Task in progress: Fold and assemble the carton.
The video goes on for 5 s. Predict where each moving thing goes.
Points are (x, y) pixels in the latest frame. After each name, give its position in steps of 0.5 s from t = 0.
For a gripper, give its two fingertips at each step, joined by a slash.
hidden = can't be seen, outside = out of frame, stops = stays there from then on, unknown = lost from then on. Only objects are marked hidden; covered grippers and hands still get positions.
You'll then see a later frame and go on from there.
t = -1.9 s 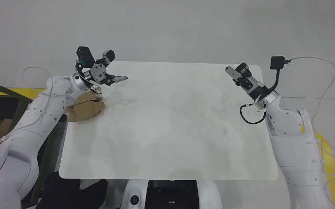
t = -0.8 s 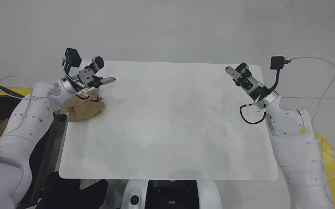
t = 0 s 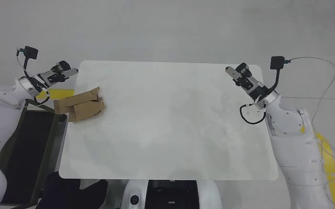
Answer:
brown cardboard carton: (82, 105) (82, 105) (82, 105) (82, 105) (82, 105) (82, 105) (81, 102) (81, 99) (81, 86) (91, 65) (117, 52)
robot's left gripper: (69, 65)/(77, 70) (69, 65)/(77, 70) (64, 68)/(73, 71) (47, 77)/(53, 74) (42, 91)/(52, 83) (47, 107)/(61, 96) (53, 107)/(65, 99) (61, 101)/(61, 100) (52, 79)/(52, 78) (66, 56)/(66, 56) (93, 35)/(93, 35)

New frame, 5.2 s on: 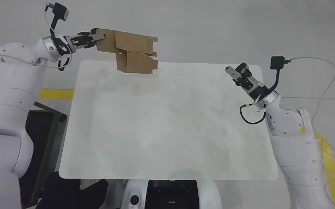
brown cardboard carton: (130, 50) (154, 79) (158, 96) (158, 96) (160, 94) (163, 92) (167, 89) (168, 86) (168, 83) (171, 75) (180, 59)
robot's left gripper: (105, 35)/(106, 35) (133, 61)/(133, 61) (137, 75)/(137, 76) (137, 75)/(137, 75) (138, 76)/(138, 76) (143, 77)/(143, 77) (146, 69)/(146, 69) (144, 65)/(144, 65) (142, 63)/(142, 63) (123, 50)/(118, 51) (132, 62)/(129, 64)
robot's right gripper: (227, 69)/(235, 65) (227, 69)/(235, 65) (227, 69)/(235, 65) (227, 69)/(235, 65) (225, 71)/(233, 67) (197, 86)/(204, 80) (186, 101)/(186, 93) (181, 100)/(179, 93) (178, 95)/(178, 95) (182, 88)/(182, 88) (188, 73)/(188, 73)

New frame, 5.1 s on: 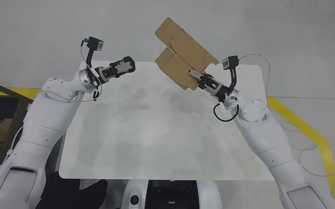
brown cardboard carton: (182, 55) (181, 55) (178, 54) (172, 55) (166, 56) (164, 62) (161, 68) (162, 83) (166, 103) (169, 103) (174, 89)
robot's left gripper: (134, 62)/(131, 65) (135, 63)/(132, 66) (142, 68)/(140, 68) (152, 73)/(152, 71) (155, 66)/(155, 62) (154, 62)/(154, 62) (147, 58)/(147, 58) (151, 82)/(151, 82) (157, 103)/(157, 103) (158, 106)/(158, 106) (148, 83)/(146, 74)
robot's right gripper: (189, 71)/(189, 71) (190, 70)/(190, 70) (183, 67)/(183, 67) (175, 68)/(175, 68) (169, 69)/(169, 69) (167, 69)/(167, 70) (196, 63)/(188, 72) (193, 78)/(190, 84) (182, 94)/(180, 96) (174, 100)/(174, 100) (180, 84)/(180, 84)

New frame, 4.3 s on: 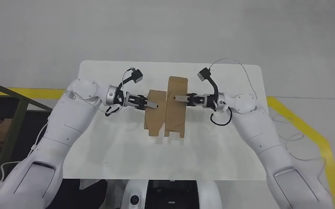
brown cardboard carton: (167, 108) (172, 94) (177, 80) (179, 72) (176, 71) (176, 70) (172, 66) (167, 82) (170, 98) (171, 103) (171, 102)
robot's left gripper: (158, 106)/(158, 106) (156, 100)/(157, 98) (144, 76)/(138, 60) (153, 75)/(149, 62) (154, 74)/(151, 59) (157, 68)/(157, 63) (153, 62)/(153, 61) (146, 70)/(146, 70) (154, 87)/(154, 87) (156, 91)/(156, 91) (156, 90)/(156, 90)
robot's right gripper: (175, 98)/(175, 98) (176, 96)/(176, 96) (187, 73)/(186, 73) (190, 70)/(190, 70) (187, 69)/(187, 69) (187, 68)/(187, 68) (191, 60)/(190, 66) (208, 73)/(201, 84) (197, 100)/(194, 100) (192, 107)/(188, 105) (190, 108)/(186, 106)

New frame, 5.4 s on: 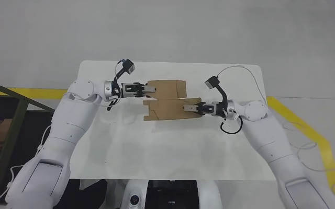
brown cardboard carton: (171, 101) (172, 99) (172, 94) (171, 96) (169, 97) (168, 97) (168, 98) (168, 98) (167, 97) (163, 99) (164, 102)
robot's left gripper: (156, 89)/(156, 89) (156, 89)/(156, 88) (148, 87)/(143, 79) (148, 86)/(140, 79) (151, 85)/(146, 79) (152, 87)/(151, 84) (153, 87)/(154, 85) (154, 85)/(155, 85) (154, 85)/(154, 85) (156, 89)/(156, 89) (159, 95)/(159, 95)
robot's right gripper: (184, 108)/(183, 107) (184, 105)/(184, 105) (184, 100)/(184, 100) (183, 102)/(183, 102) (181, 103)/(181, 103) (180, 104)/(180, 104) (180, 104)/(180, 104) (180, 104)/(180, 104) (184, 98)/(184, 98) (196, 92)/(192, 90) (184, 102)/(178, 99)

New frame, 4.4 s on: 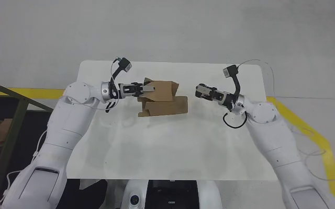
brown cardboard carton: (163, 99) (164, 101) (165, 104) (167, 106) stops
robot's left gripper: (155, 88)/(155, 88) (159, 95)/(159, 95) (160, 97)/(160, 97) (159, 96)/(159, 96) (159, 96)/(159, 96) (159, 97)/(159, 97) (158, 96)/(157, 95) (155, 98)/(147, 94) (162, 100)/(156, 96) (163, 100)/(161, 102) (154, 95)/(147, 94)
robot's right gripper: (198, 88)/(195, 89) (185, 101)/(180, 98) (180, 102)/(174, 101) (177, 99)/(170, 99) (170, 100)/(168, 100) (168, 100)/(168, 100) (168, 99)/(168, 99) (167, 99)/(167, 99) (164, 101)/(164, 101) stops

